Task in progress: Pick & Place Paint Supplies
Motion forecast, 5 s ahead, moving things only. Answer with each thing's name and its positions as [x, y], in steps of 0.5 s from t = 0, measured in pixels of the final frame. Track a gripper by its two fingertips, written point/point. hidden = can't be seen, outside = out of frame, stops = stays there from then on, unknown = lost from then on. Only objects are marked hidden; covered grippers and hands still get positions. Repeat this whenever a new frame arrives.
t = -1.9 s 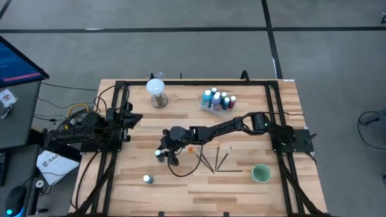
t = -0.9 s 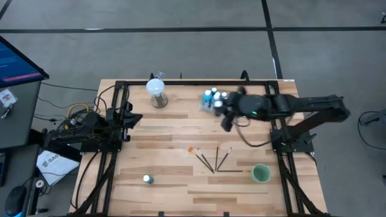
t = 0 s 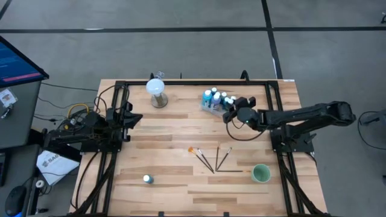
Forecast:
teal paint bottle with white cap: [229, 105] [224, 105] [222, 106] [222, 108] stops
teal paint bottle with white cap: [148, 179] [148, 179] [148, 179] [148, 179] [148, 179] [148, 179] [148, 179] [148, 179] [148, 179] [148, 177] [149, 169]
right gripper: [229, 104]/[225, 108] [225, 104]/[220, 107] [224, 105]/[219, 108] [215, 111]/[209, 117] [197, 122]/[195, 132] [175, 140]/[175, 152] [145, 169]/[150, 182] [142, 172]/[146, 185] [142, 172]/[146, 183] [144, 173]/[147, 181] [145, 165]/[148, 172]

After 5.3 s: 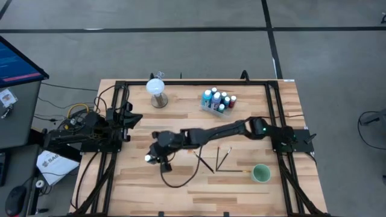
teal paint bottle with white cap: [150, 159] [174, 132] hidden hidden [234, 110] [232, 109] [230, 110] [228, 111] stops
thin tan-tipped paintbrush: [217, 157] [217, 157] [217, 157] [217, 157] [217, 157] [217, 157] [216, 157] [213, 158] [208, 159] [206, 160] [205, 160]
right gripper: [147, 155]/[150, 162] [173, 128]/[174, 135] [206, 116]/[205, 122] [226, 110]/[222, 115] [238, 105]/[232, 110] [236, 104]/[231, 108] [235, 105]/[229, 109] [234, 105]/[228, 109] [232, 109]/[226, 116] [233, 132]/[229, 141] [234, 154]/[232, 164]

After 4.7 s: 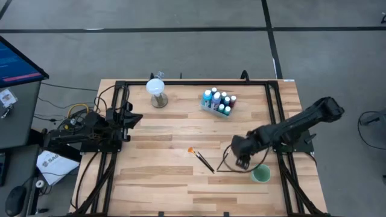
right gripper: [235, 145]/[232, 154] [234, 160]/[232, 170] [237, 166]/[235, 173] [238, 168]/[237, 172] [250, 170]/[249, 173] [271, 175]/[270, 178] [292, 180]/[291, 182] [294, 189]/[293, 190] [291, 188]/[289, 190] [288, 187]/[287, 189] [287, 185]/[285, 187]

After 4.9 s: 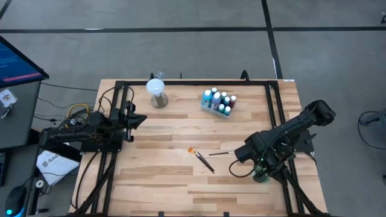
right gripper: [287, 185]/[285, 187] [285, 184]/[284, 186] [283, 182]/[281, 184] [285, 182]/[283, 184] [285, 181]/[281, 184] [273, 167]/[268, 171] [258, 152]/[252, 157] [245, 142]/[239, 148] [238, 148]/[233, 154] [235, 152]/[232, 158] [234, 151]/[231, 156]

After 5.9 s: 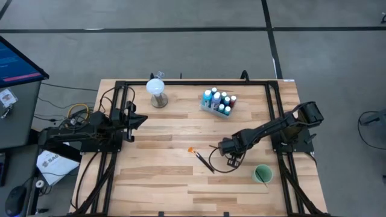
white-tipped paintbrush: [223, 149] [231, 144] [241, 146] [258, 159] [276, 167] [276, 176] [269, 176] [266, 174] stops
right gripper: [230, 151]/[229, 153] [240, 146]/[238, 149] [255, 151]/[253, 154] [278, 168]/[277, 170] [299, 178]/[297, 180] [296, 185]/[294, 186] [283, 184]/[280, 186] [279, 181]/[276, 183] [279, 179]/[277, 180] [277, 176]/[273, 179] [274, 173]/[267, 178]

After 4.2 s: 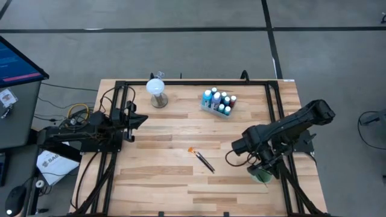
thin tan-tipped paintbrush: [205, 160] [205, 160] [205, 160] [205, 160] [205, 160] [205, 160] [206, 159] [211, 152] [213, 147] stops
right gripper: [279, 178]/[277, 180] [276, 175]/[270, 179] [265, 163]/[257, 168] [229, 136]/[221, 141] [210, 141]/[202, 146] [206, 147]/[199, 152] [203, 150]/[199, 154] [204, 148]/[202, 150] [205, 142]/[204, 145] [206, 140]/[205, 143] [205, 139]/[204, 141]

